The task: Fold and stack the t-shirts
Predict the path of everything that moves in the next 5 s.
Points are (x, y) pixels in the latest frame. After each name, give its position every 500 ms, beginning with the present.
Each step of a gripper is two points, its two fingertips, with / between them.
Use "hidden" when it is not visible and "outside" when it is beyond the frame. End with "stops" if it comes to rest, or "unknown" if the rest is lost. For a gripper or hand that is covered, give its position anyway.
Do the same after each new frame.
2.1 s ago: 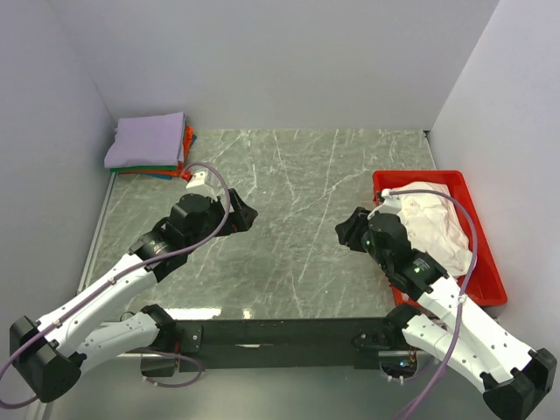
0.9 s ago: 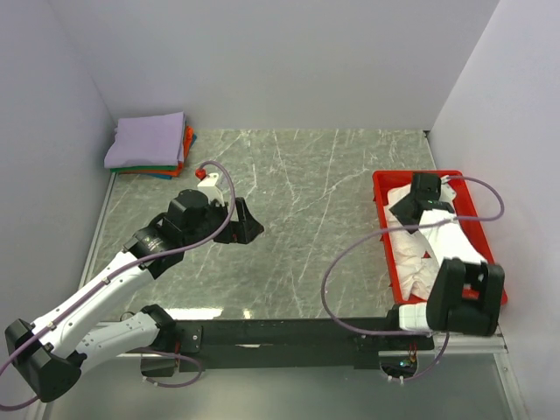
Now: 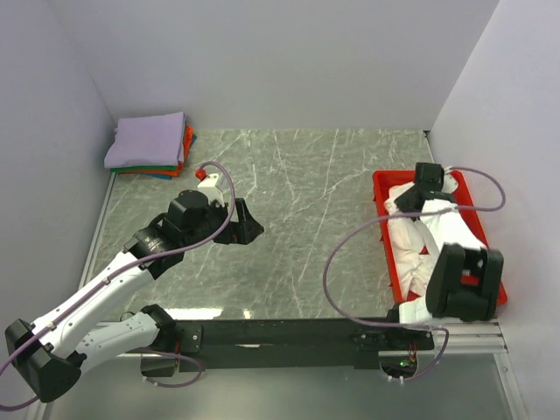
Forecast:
white Coca-Cola t-shirt: (423, 234) (422, 188) (385, 199) (347, 210) (293, 157) (308, 167) (310, 171) (304, 171) (305, 171) (305, 175) (289, 164)
robot's left gripper: (236, 226)/(262, 228) (238, 225)/(264, 226) (241, 227)/(265, 228) (249, 235)/(266, 240) (255, 217)/(271, 222) (247, 199)/(266, 204) (269, 209)/(283, 221) (262, 199)/(280, 208) (268, 201)/(285, 212) (278, 209)/(278, 209) (216, 141)/(216, 141)
robot's right gripper: (402, 207)/(402, 207) (441, 123)/(441, 123) (459, 75)/(459, 75) (350, 71)/(350, 71) (308, 84)/(308, 84) (312, 75)/(312, 75) (311, 80)/(311, 80) (311, 80)/(311, 80) (311, 81)/(311, 81) (315, 87)/(315, 87) (350, 102)/(350, 102)

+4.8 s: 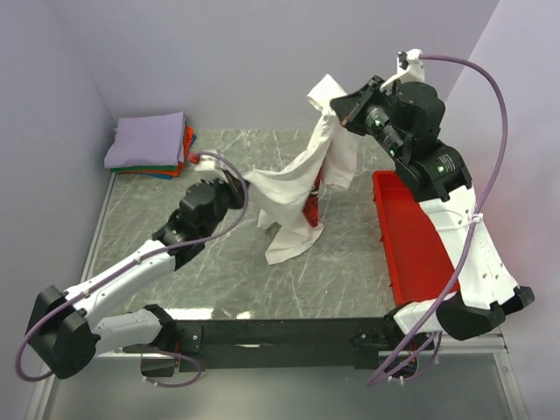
white Coca-Cola t-shirt: (303, 180) (267, 139) (276, 151) (268, 184) (264, 194) (264, 194) (264, 194) (264, 194) (263, 197) (266, 204) (266, 205)
robot's left gripper: (248, 180)/(248, 180) (195, 66)/(195, 66) (181, 50)/(181, 50) (193, 205)/(193, 205) (184, 216)/(184, 216) (186, 219)/(186, 219) stops
robot's right gripper: (335, 100)/(335, 100) (347, 70)/(347, 70) (344, 69)/(344, 69) (329, 215)/(333, 218) (333, 236)/(342, 241) (315, 237)/(324, 242) (312, 232)/(320, 236) (314, 229)/(314, 229) (320, 227)/(320, 227) (323, 253)/(328, 256) (319, 249)/(326, 253)

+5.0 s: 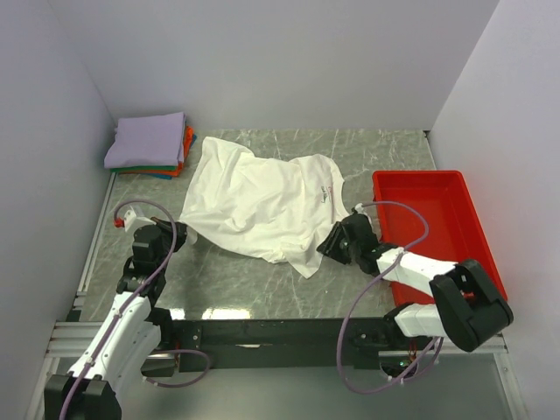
white Coca-Cola t-shirt: (266, 205) (265, 204) (266, 201) (267, 197) (269, 192) (269, 177) (267, 158) (263, 182) (264, 201) (268, 203) (269, 204)
robot's left gripper: (184, 222)/(184, 222) (184, 223)/(184, 223) (174, 209)/(174, 209) (128, 156)/(128, 156) (145, 102)/(145, 102) (136, 24)/(136, 24) (154, 126)/(154, 126) (167, 231)/(167, 231) (160, 243)/(160, 241) (161, 252)/(167, 233) (154, 236)/(161, 220)
robot's right gripper: (318, 248)/(325, 252) (320, 252)/(320, 252) (344, 216)/(344, 216) (428, 172)/(428, 172) (385, 93)/(385, 93) (375, 16)/(375, 16) (358, 152)/(358, 152) (341, 252)/(341, 252) (344, 258)/(344, 258) (352, 264)/(356, 268) (346, 242)/(352, 246)

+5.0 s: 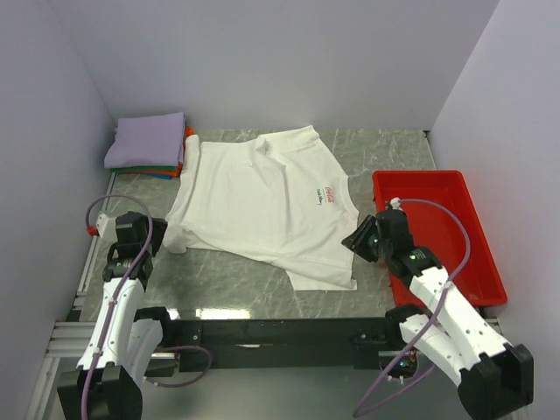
white Coca-Cola t-shirt: (269, 204) (269, 204) (269, 204) (269, 204) (271, 204) (280, 206) stops
robot's left gripper: (155, 237)/(161, 220) (164, 242)/(171, 226) (168, 239)/(175, 224) (169, 237)/(176, 222) (168, 236)/(176, 221) (169, 235)/(176, 220) (173, 220)/(176, 214) (185, 205)/(185, 205) (179, 200)/(179, 200) (175, 195)/(175, 195) (172, 197)/(179, 188)
robot's right gripper: (344, 241)/(350, 245) (351, 231)/(358, 236) (354, 212)/(361, 217) (354, 218)/(360, 221) (362, 217)/(362, 217) (377, 209)/(378, 210) (351, 204)/(360, 208) (320, 217)/(328, 220) (320, 213)/(327, 216) (330, 205)/(336, 209) (328, 200)/(335, 203)

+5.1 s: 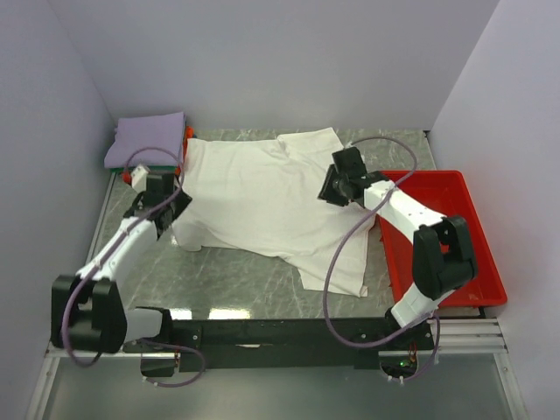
robot's left gripper: (178, 208)/(186, 198) (194, 248)/(202, 241) (193, 251)/(202, 244) (195, 248)/(197, 247) (185, 241)/(185, 241) (166, 239)/(167, 239) (154, 239)/(164, 225) (174, 231)/(185, 217) (173, 238)/(183, 222) (180, 233)/(183, 230) (179, 233)/(179, 233)
robot's right gripper: (320, 197)/(327, 200) (283, 211)/(291, 212) (285, 212)/(292, 213) (287, 216)/(294, 216) (293, 220)/(301, 220) (305, 226)/(312, 227) (316, 229)/(323, 231) (322, 237)/(330, 239) (334, 247)/(342, 250) (339, 258)/(347, 261) (338, 281)/(346, 285)

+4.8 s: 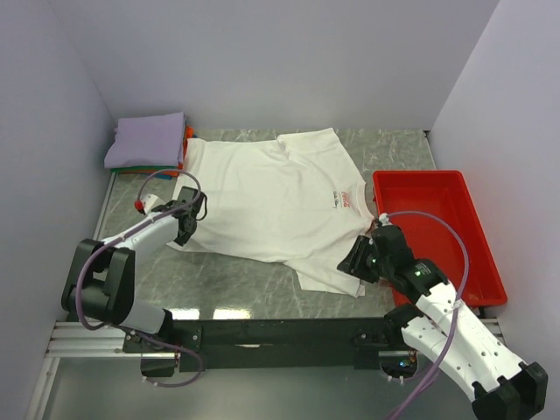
robot's left gripper: (180, 235)/(180, 235) (179, 231)/(179, 231) (179, 230)/(179, 230) (179, 228)/(179, 228) (179, 228)/(179, 228) (178, 226)/(178, 226) (178, 229)/(178, 229) (177, 228)/(177, 228) (178, 228)/(178, 228) (177, 228)/(177, 228) (172, 244)/(172, 244)
robot's right gripper: (338, 267)/(347, 270) (332, 288)/(340, 291) (316, 287)/(325, 288) (308, 286)/(316, 285) (297, 283)/(305, 282) (307, 287)/(307, 287) (299, 293)/(299, 293) (320, 294)/(332, 294) (336, 314)/(347, 318) (341, 309)/(345, 310) (346, 281)/(346, 281)

